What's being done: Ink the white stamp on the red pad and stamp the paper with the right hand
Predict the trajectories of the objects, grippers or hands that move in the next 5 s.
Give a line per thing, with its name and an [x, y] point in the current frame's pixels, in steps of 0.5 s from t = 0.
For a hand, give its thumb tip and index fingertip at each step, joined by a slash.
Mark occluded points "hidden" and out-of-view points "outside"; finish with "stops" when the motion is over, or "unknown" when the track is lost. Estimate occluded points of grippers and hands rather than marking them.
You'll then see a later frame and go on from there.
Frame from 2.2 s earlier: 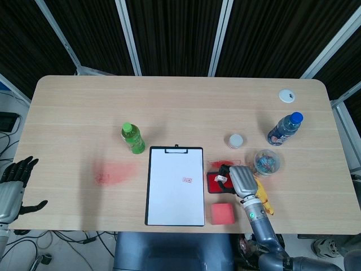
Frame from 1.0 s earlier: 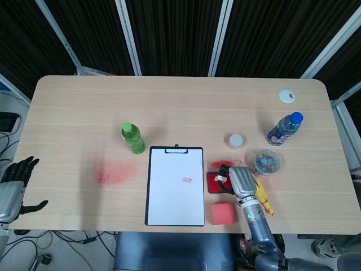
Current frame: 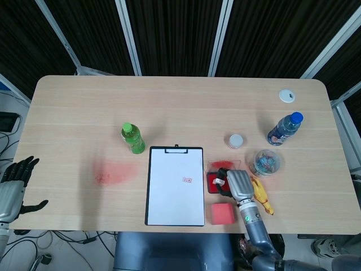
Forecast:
white stamp: [218, 182] [218, 182] [218, 182] [217, 181] [213, 177] [198, 177] [178, 182] [169, 183] [171, 189] [175, 192] [176, 190]
right hand: [217, 185]/[219, 178] [217, 185]/[219, 178] [216, 185]/[219, 178] [216, 184]/[219, 178] [212, 180]/[214, 173] [197, 180]/[198, 174] [177, 186]/[178, 179] [168, 186]/[168, 179] [170, 192]/[170, 185] [173, 194]/[174, 188] [174, 193]/[176, 187]

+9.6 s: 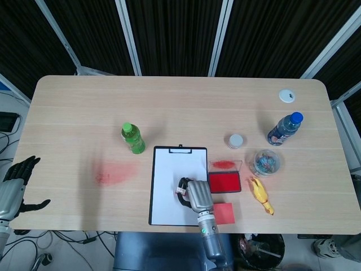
white stamp: [181, 191] [179, 184] [190, 177] [221, 171] [246, 176] [249, 181] [250, 186] [250, 191] [246, 195] [243, 196] [243, 197]
right hand: [179, 194]/[181, 187] [177, 188]/[179, 181] [189, 180]/[191, 173] [220, 174]/[223, 167] [245, 179]/[249, 172] [247, 184]/[251, 177] [248, 189]/[252, 182] [248, 194]/[252, 187] [244, 197]/[248, 190] [241, 199]/[245, 191] [241, 199]/[245, 192]

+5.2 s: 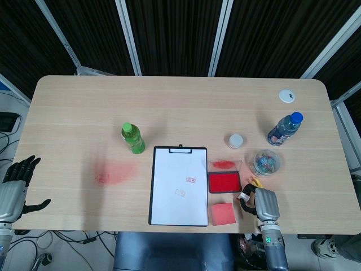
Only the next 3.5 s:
right hand: [241, 200]/[245, 193] [242, 200]/[246, 193] [242, 201]/[246, 194] [241, 202]/[245, 196] [241, 203]/[244, 194] [241, 204]/[242, 190] [239, 207]/[242, 182] [257, 205]/[263, 167]

